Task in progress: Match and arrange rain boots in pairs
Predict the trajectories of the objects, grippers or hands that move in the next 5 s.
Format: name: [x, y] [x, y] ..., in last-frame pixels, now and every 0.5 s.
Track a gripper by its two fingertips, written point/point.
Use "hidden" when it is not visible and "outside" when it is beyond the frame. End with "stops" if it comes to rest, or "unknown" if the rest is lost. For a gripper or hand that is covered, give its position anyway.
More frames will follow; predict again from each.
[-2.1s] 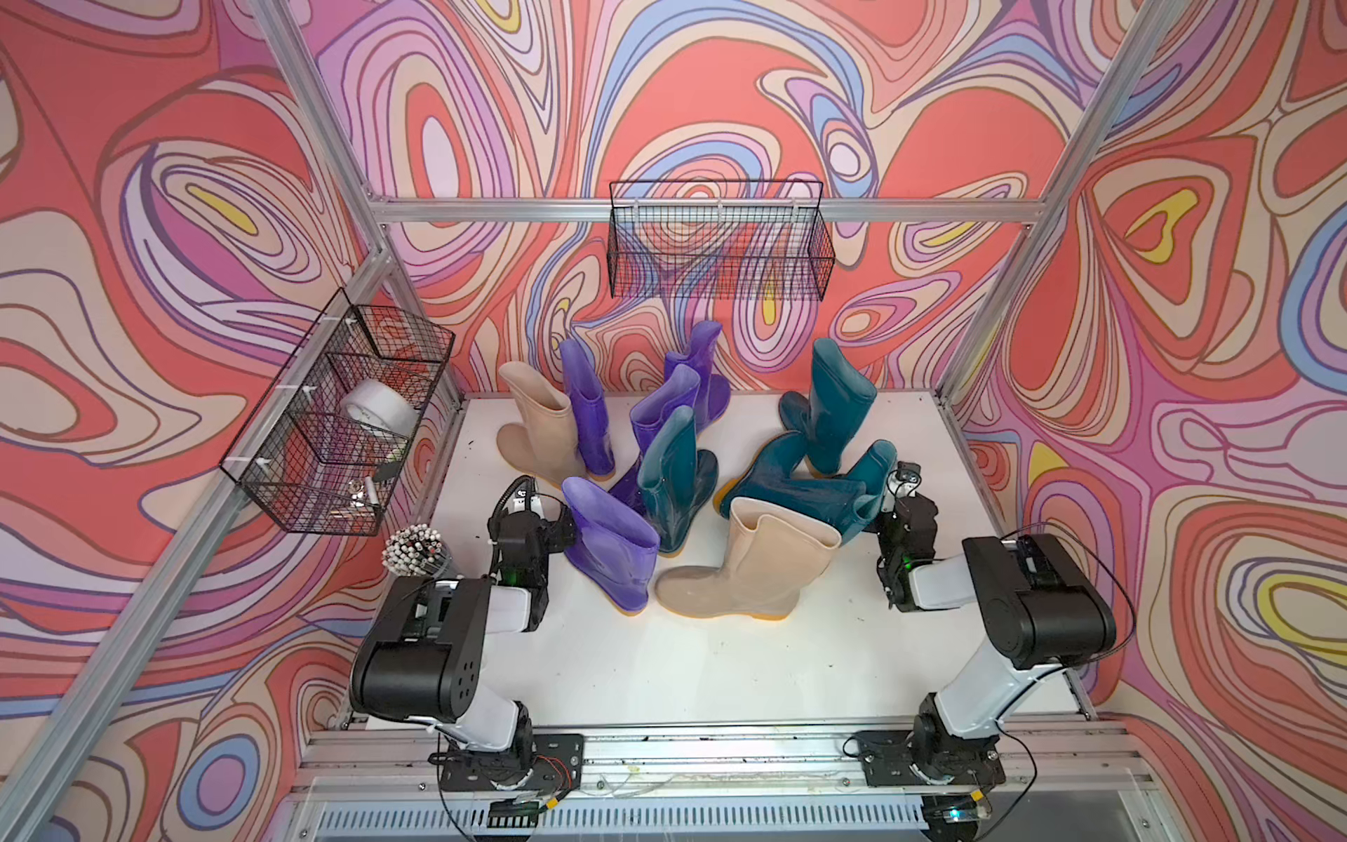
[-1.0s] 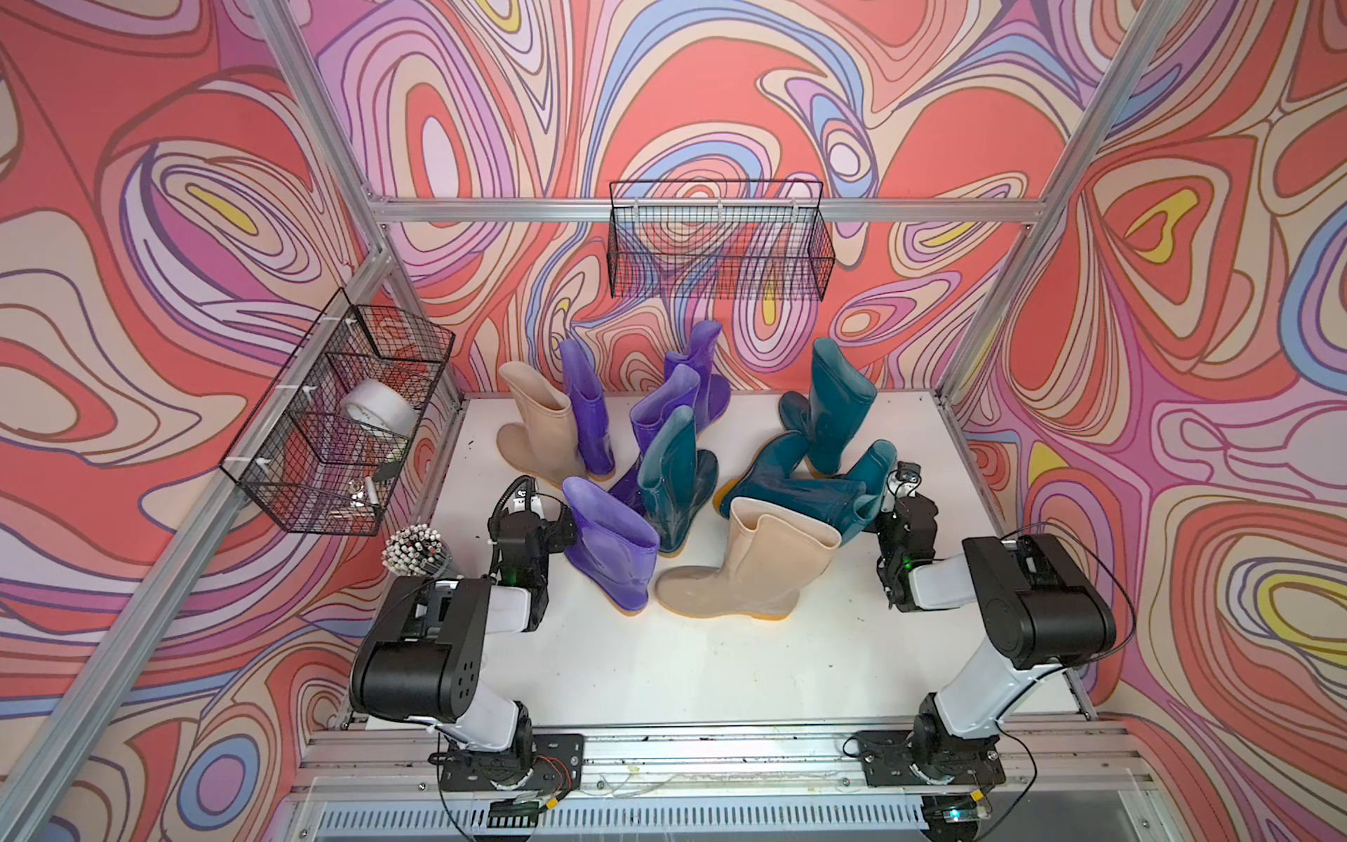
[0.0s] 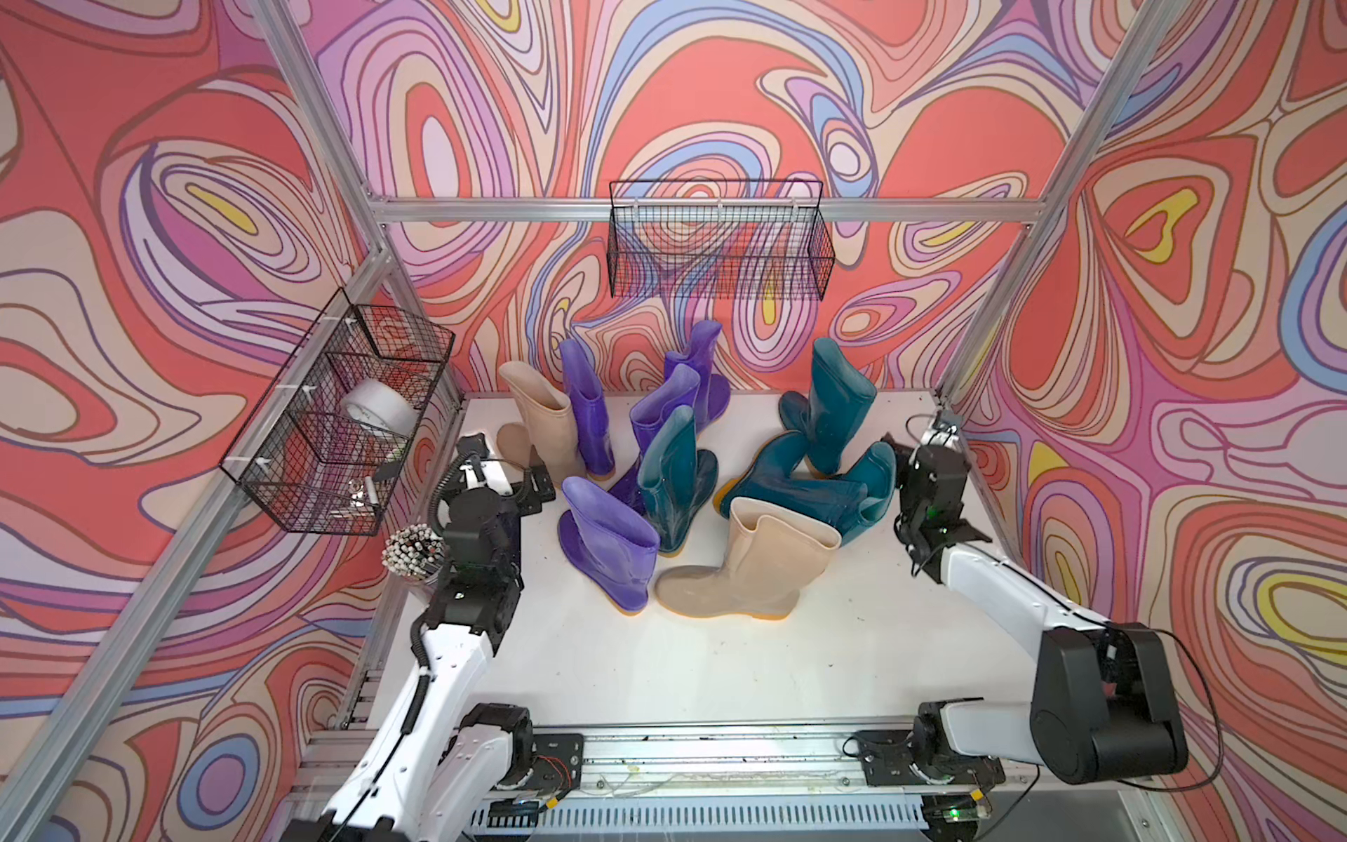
teal rain boot: [829, 408] [829, 408] [829, 408] [829, 408] [829, 408] [827, 409] [836, 409] [870, 403] [899, 397] stops
robot's left gripper: [471, 462]/[533, 450] [420, 480]/[482, 449] [514, 436]/[559, 420] [545, 455]/[587, 443] [551, 452]/[593, 440] [549, 446]/[592, 433] [545, 442]/[588, 428] stops
robot's right gripper: [886, 438]/[941, 453] [893, 409]/[923, 425] [886, 403]/[930, 422] [867, 439]/[913, 451] [827, 393]/[878, 388] [826, 384]/[878, 369] [857, 382]/[859, 381] [913, 368]/[916, 368] [928, 370]/[931, 369] [912, 365]/[946, 363] [940, 333]/[986, 340]

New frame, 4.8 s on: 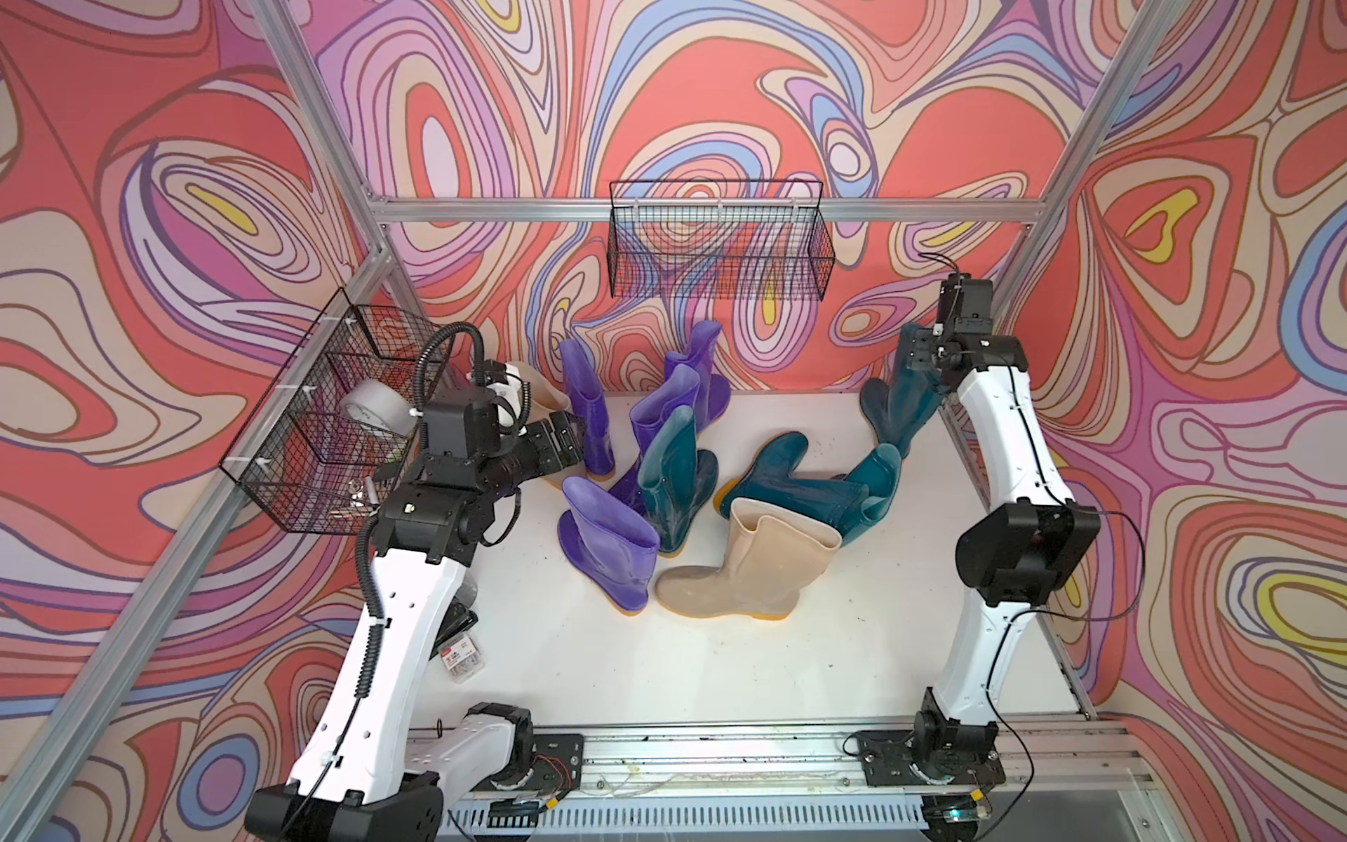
teal rain boot: [676, 480] [676, 480] [676, 480] [676, 480] [676, 480] [676, 480] [676, 480] [712, 440] [785, 359] [861, 345] [866, 343]
robot's left gripper: [538, 436]/[584, 422] [563, 445]/[607, 440] [636, 455]/[685, 469] [571, 423]/[630, 432] [537, 465]/[595, 460] [537, 472]/[594, 467] [550, 469]/[605, 466] [553, 457]/[607, 454] [558, 451]/[610, 447] stops
robot's right gripper: [924, 349]/[968, 350] [899, 315]/[946, 325] [853, 360]/[900, 365] [718, 402]/[758, 406] [648, 426]/[694, 441] [649, 464]/[675, 470] [668, 465]/[671, 465] [718, 418]/[720, 418] [794, 338]/[796, 338] [872, 315]/[874, 316] [884, 309]/[885, 310]

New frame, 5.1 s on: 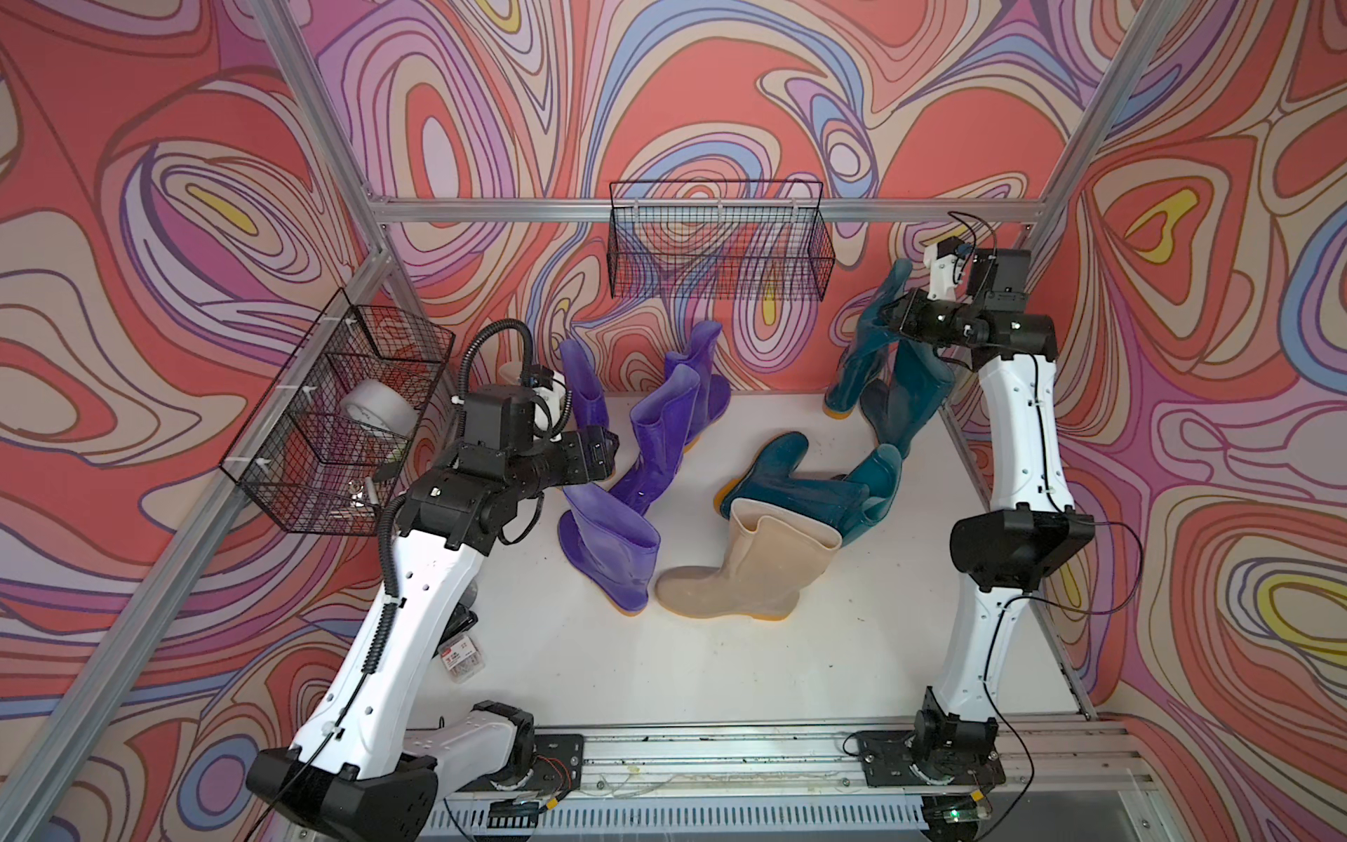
teal rain boot: [865, 343] [850, 383] [850, 392] [861, 395] [868, 398] stops
teal rain boot: [846, 497] [846, 497] [846, 497] [846, 497] [846, 497] [846, 497] [846, 497] [846, 497] [846, 495] [838, 473] [821, 430]
teal rain boot: [779, 484] [779, 484] [779, 484] [779, 484] [779, 484] [779, 484] [779, 484] [779, 484] [778, 484] [771, 474] [757, 452]
robot's left gripper: [568, 446]/[617, 440] [577, 450]/[624, 443] [583, 444]/[628, 436] [586, 445]/[630, 437] [589, 446]/[632, 438] [588, 446]/[632, 438] [583, 465]/[628, 458] [588, 471]/[631, 466] [589, 469]/[632, 464] [591, 459]/[635, 453] [589, 456]/[633, 450]
robot's right gripper: [882, 310]/[884, 311] [863, 355]/[865, 355] [868, 367]/[870, 367] [890, 375]/[892, 375] [896, 358]/[913, 358] [911, 321]/[942, 331] [902, 349]/[936, 364] [866, 468]/[898, 483] [873, 481]/[876, 482] [848, 434]/[850, 435] [832, 398]/[834, 398]

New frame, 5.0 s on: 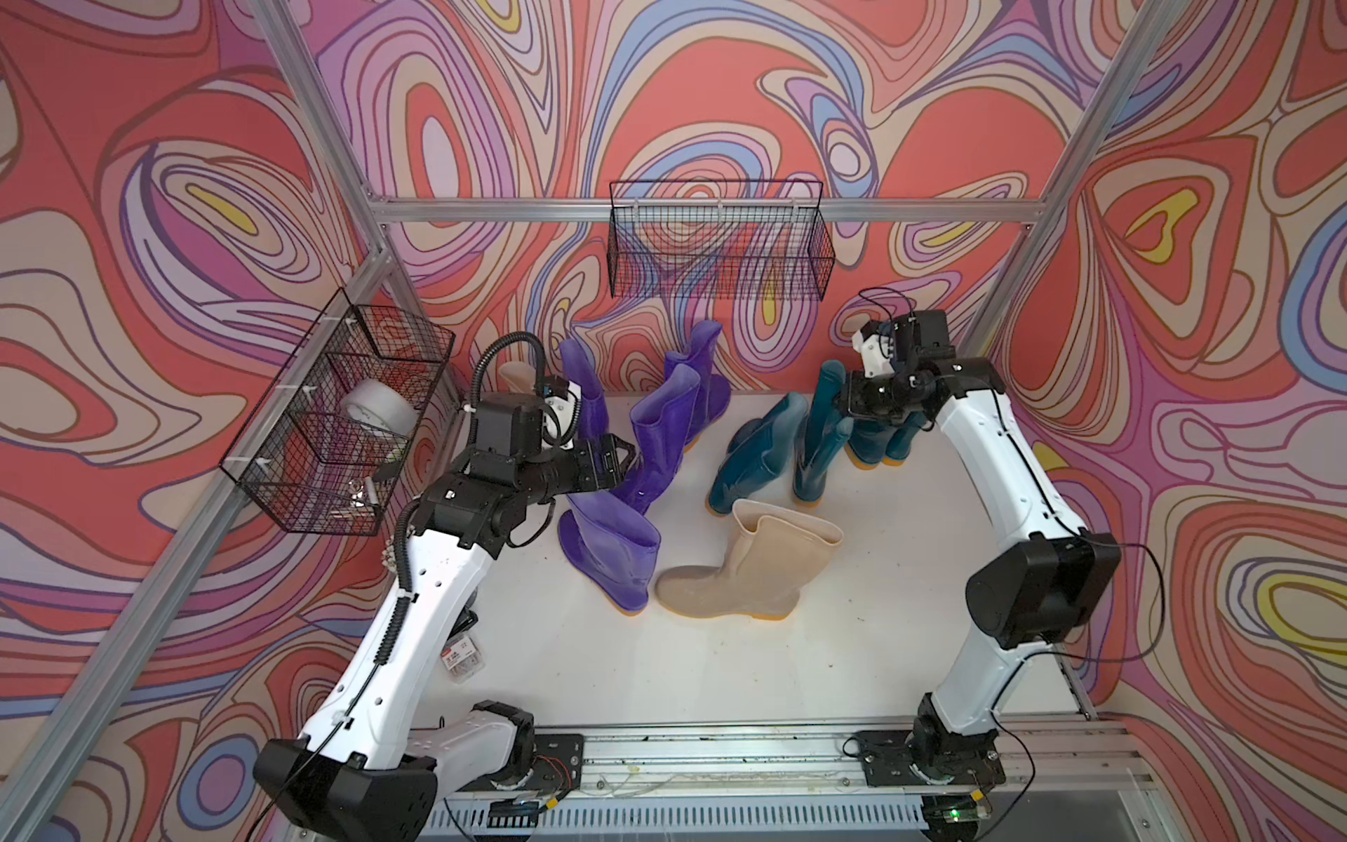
teal rain boot: [758, 453] [743, 449] [730, 445] [730, 444] [730, 444] [730, 444] [730, 444] [730, 444] [730, 444] [733, 437] [754, 393]
robot's left gripper: [589, 456]/[633, 451] [584, 455]/[629, 451] [585, 453]/[630, 448] [586, 453]/[631, 447] [589, 453]/[634, 447] [592, 451]/[636, 445] [593, 451]/[637, 444] [574, 460]/[622, 453] [565, 479]/[614, 474] stops
robot's right gripper: [833, 401]/[836, 402] [839, 372]/[841, 372] [843, 377]/[845, 377] [835, 372]/[837, 372] [830, 372]/[832, 372] [852, 373]/[863, 375] [821, 341]/[845, 345] [716, 389]/[760, 393] [697, 413]/[748, 421] [730, 409]/[732, 409] [785, 356]/[787, 356]

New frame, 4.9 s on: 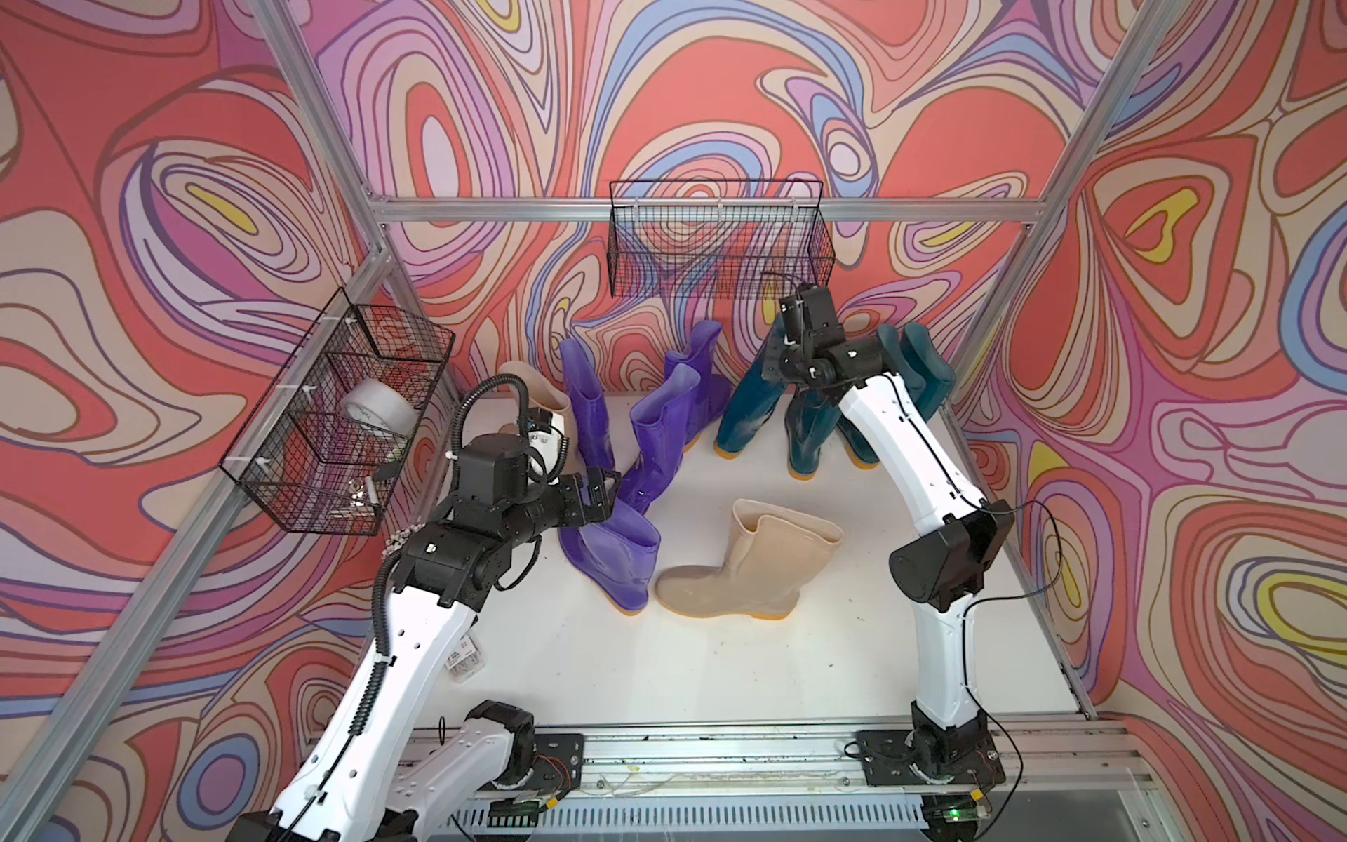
teal rain boot: [751, 392] [770, 400] [768, 407] [766, 410] [764, 410] [755, 406] [758, 403] [769, 401] stops
robot's left gripper: [570, 481]/[619, 478] [576, 468]/[625, 464] [590, 454]/[634, 444] [607, 455]/[650, 445] stops
robot's right gripper: [779, 359]/[781, 359] [786, 366]/[788, 366] [789, 377]/[791, 378] [770, 380]/[772, 380] [765, 377]/[767, 377] [766, 370]/[768, 370] [780, 358]/[782, 359] [779, 368]/[782, 368] [798, 368]/[800, 368] [804, 370]/[806, 371] [791, 354]/[821, 357]

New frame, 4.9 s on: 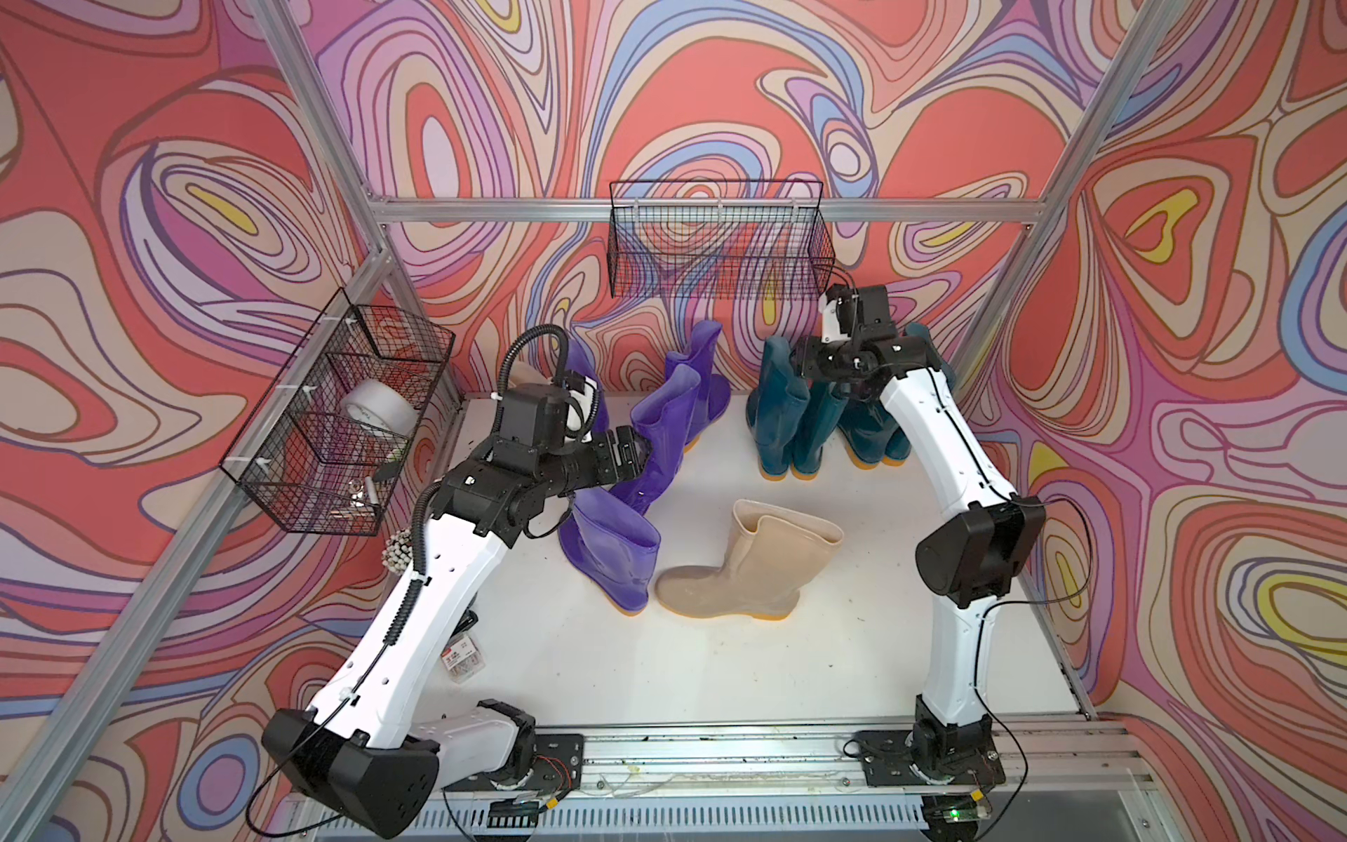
beige rain boot: [756, 568] [756, 568] [756, 568] [756, 568] [753, 571] [756, 551] [765, 507] [772, 495] [796, 506] [787, 512] [764, 530]
robot's left gripper: [607, 455]/[651, 446] [587, 453]/[638, 445] [560, 487]/[612, 476] [573, 482]/[623, 476] [577, 482]/[627, 477] [575, 480]/[625, 478] [575, 480]/[625, 477] [574, 478]/[625, 475] [571, 479]/[622, 476] stops
robot's right gripper: [792, 358]/[819, 361] [802, 350]/[839, 350] [729, 481]/[772, 450] [759, 534]/[805, 494] [761, 553]/[799, 514] [769, 536]/[772, 534] [784, 456]/[788, 455] [800, 461]/[804, 461] [828, 484]/[831, 485] [801, 488]/[804, 489] [774, 498]/[776, 500]

